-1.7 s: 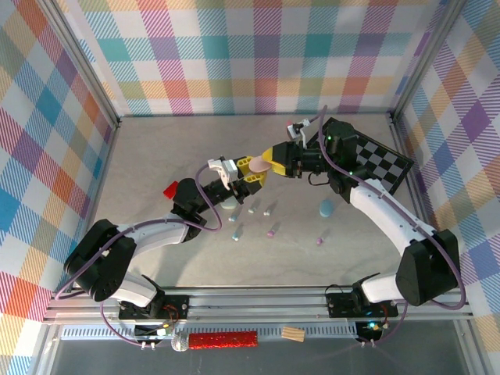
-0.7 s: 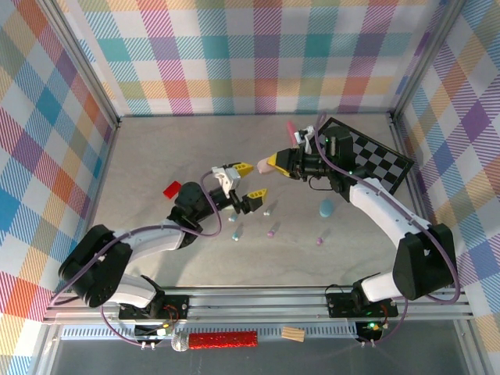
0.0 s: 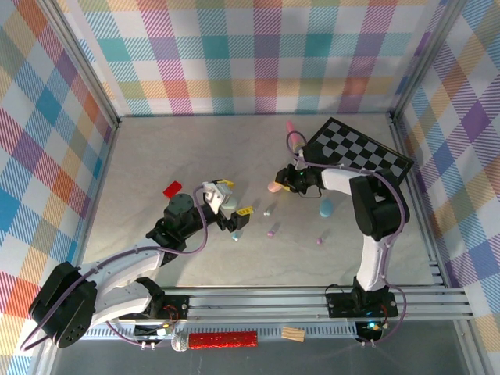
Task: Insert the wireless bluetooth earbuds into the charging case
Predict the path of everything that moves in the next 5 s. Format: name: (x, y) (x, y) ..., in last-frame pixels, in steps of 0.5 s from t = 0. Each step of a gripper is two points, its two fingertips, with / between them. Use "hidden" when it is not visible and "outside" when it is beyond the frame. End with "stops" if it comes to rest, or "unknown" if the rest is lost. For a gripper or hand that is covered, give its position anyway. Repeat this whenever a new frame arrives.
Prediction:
mint green charging case: (229, 202) (229, 202) (229, 202) (229, 202) (229, 202) (229, 202) (234, 201) (252, 197) (262, 203) (261, 208) (260, 206)
robot's left gripper: (235, 186)/(252, 207) (219, 180)/(240, 195) (178, 187)/(198, 179) (173, 191)/(191, 180) (165, 194)/(183, 182) (163, 196)/(182, 183) (163, 193)/(184, 184) (203, 183)/(226, 196) (240, 188)/(248, 211) (257, 205)/(258, 224) (261, 207)/(262, 220)
robot's right gripper: (276, 181)/(281, 184) (282, 172)/(298, 178) (252, 200)/(265, 182) (236, 212)/(238, 191) (232, 211)/(232, 195) (233, 209)/(233, 200) (237, 209)/(238, 201) (259, 202)/(261, 192) (267, 214)/(267, 204) (264, 218)/(263, 208) (264, 217)/(263, 207)

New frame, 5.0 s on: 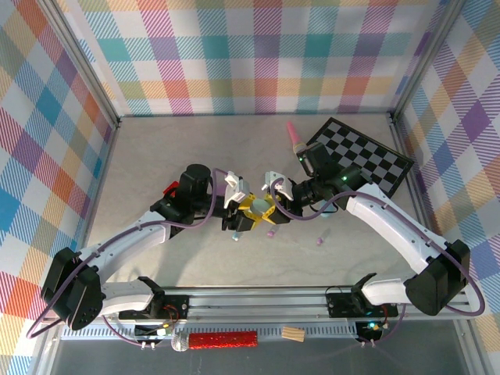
mint green charging case: (260, 206) (260, 206) (261, 207) (262, 209) (262, 209) (262, 208) (262, 205) (256, 195) (251, 185) (248, 182) (247, 183)
robot's left gripper: (261, 207)/(262, 220) (261, 205)/(262, 219) (261, 207)/(261, 218) (261, 210)/(261, 219) (260, 211)/(260, 220) (259, 211)/(259, 221) (259, 209)/(259, 219) (254, 199)/(255, 208) (248, 187)/(249, 196) stops
robot's right gripper: (264, 217)/(263, 207) (264, 216)/(264, 205) (264, 218)/(264, 207) (265, 221)/(264, 207) (267, 219)/(267, 200) (271, 205)/(275, 187) (270, 199)/(275, 180) (288, 170)/(299, 163) (284, 198)/(292, 202) (267, 213)/(274, 218) (266, 210)/(272, 215)

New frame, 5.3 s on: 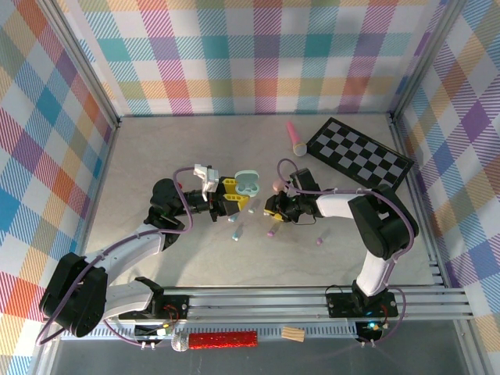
mint green earbud: (267, 213) (263, 213) (262, 213) (262, 212) (261, 211) (262, 209) (274, 205) hidden hidden hidden hidden
robot's right gripper: (265, 210)/(271, 214) (263, 208)/(267, 211) (261, 208)/(265, 211) (261, 208)/(264, 211) (260, 207)/(263, 210) (259, 206)/(262, 208) (278, 199)/(281, 200) (290, 189)/(294, 190) (268, 179)/(271, 178) (254, 186)/(257, 184) (255, 188)/(258, 187)

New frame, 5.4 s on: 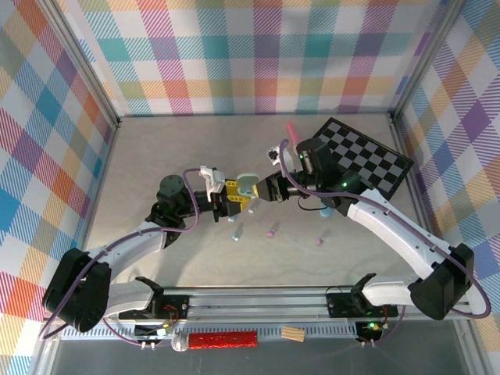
mint green charging case: (248, 185) (237, 179) (226, 175) (220, 175) (214, 171) (197, 163) (176, 154) (176, 153) (177, 154) (186, 157) (198, 161)
mint green earbud: (252, 191) (243, 183) (233, 179) (227, 178) (221, 173) (204, 165) (184, 155) (184, 155) (185, 155) (193, 158) (205, 163)
robot's left gripper: (246, 189)/(249, 198) (236, 182)/(239, 190) (227, 181)/(230, 189) (219, 178)/(223, 187) (216, 176)/(221, 184) (197, 168)/(203, 174) (178, 160)/(185, 164) (178, 160)/(184, 163) (178, 160)/(185, 164) (179, 160)/(185, 164) (200, 168)/(207, 173)
robot's right gripper: (254, 189)/(259, 185) (273, 178)/(281, 176) (259, 191)/(268, 193) (242, 203)/(252, 204) (247, 208)/(255, 208) (249, 208)/(260, 206) (242, 211)/(251, 203) (247, 212)/(253, 205) (248, 211)/(251, 207) (249, 210)/(252, 207) (253, 185)/(256, 184)

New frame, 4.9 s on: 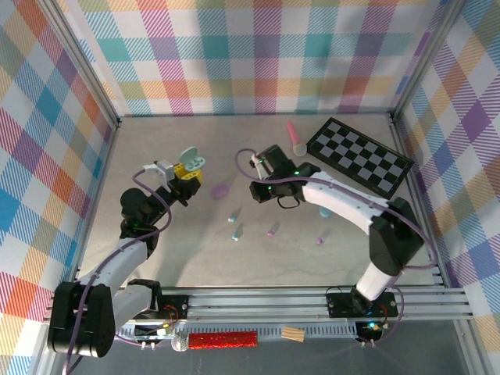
mint green charging case: (192, 159) (221, 167) (237, 171) (240, 172) (240, 173) (240, 173) (242, 175) (241, 177) (242, 173) (243, 167) (256, 173)
mint green earbud: (199, 161) (227, 170) hidden hidden hidden hidden (248, 177) (247, 177) hidden hidden hidden
robot's left gripper: (193, 165)/(200, 170) (225, 175)/(232, 181) (237, 175)/(243, 183) (239, 177)/(245, 185) (239, 177)/(245, 185) (239, 177)/(245, 185) (240, 177)/(246, 186) (240, 178)/(245, 186) (239, 174)/(245, 182) (241, 168)/(246, 176) (240, 166)/(246, 175)
robot's right gripper: (254, 192)/(257, 191) (243, 174)/(246, 173) (237, 174)/(240, 173) (235, 175)/(237, 174) (235, 173)/(238, 172) (235, 172)/(239, 172) (237, 162)/(243, 159) (233, 161)/(240, 159) (246, 162)/(255, 162) (245, 163)/(249, 169) (244, 163)/(246, 166)

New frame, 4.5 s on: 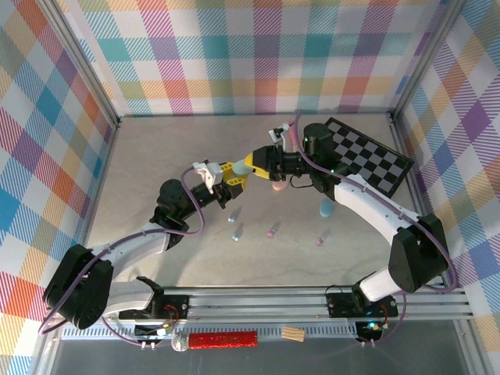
mint green charging case: (243, 167) (256, 173) (270, 178) (281, 186) (285, 197) (287, 199) stops
robot's left gripper: (241, 168)/(246, 176) (240, 166)/(246, 175) (234, 168)/(249, 189) (230, 186)/(245, 210) (228, 189)/(243, 214) (213, 175)/(234, 194) (205, 176)/(223, 191) (208, 186)/(222, 198) (214, 190)/(221, 196) (223, 188)/(229, 195) (242, 183)/(247, 193)
robot's right gripper: (244, 163)/(249, 169) (245, 163)/(246, 166) (266, 166)/(269, 169) (286, 182)/(289, 185) (287, 192)/(293, 197) (292, 179)/(306, 187) (278, 184)/(294, 185) (269, 194)/(285, 193) (268, 195)/(285, 195) (266, 192)/(282, 194) (258, 183)/(268, 188)

